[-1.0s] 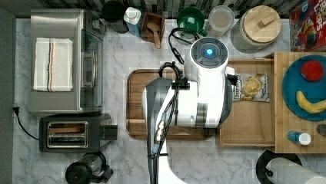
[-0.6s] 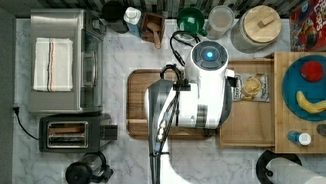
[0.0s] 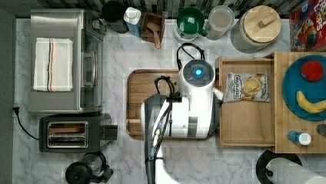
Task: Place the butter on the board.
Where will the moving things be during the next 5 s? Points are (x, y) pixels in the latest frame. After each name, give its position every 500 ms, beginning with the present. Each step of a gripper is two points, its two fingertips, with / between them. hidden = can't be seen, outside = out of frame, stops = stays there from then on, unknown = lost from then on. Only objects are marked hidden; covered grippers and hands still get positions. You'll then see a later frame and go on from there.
gripper: (187, 106)/(185, 102) (171, 122)/(170, 118) (156, 125)/(155, 121) (146, 112)/(146, 108) (144, 114)/(144, 110) (144, 122)/(144, 118) (146, 126)/(146, 122) (143, 127)/(145, 114) (144, 130)/(146, 109) stops

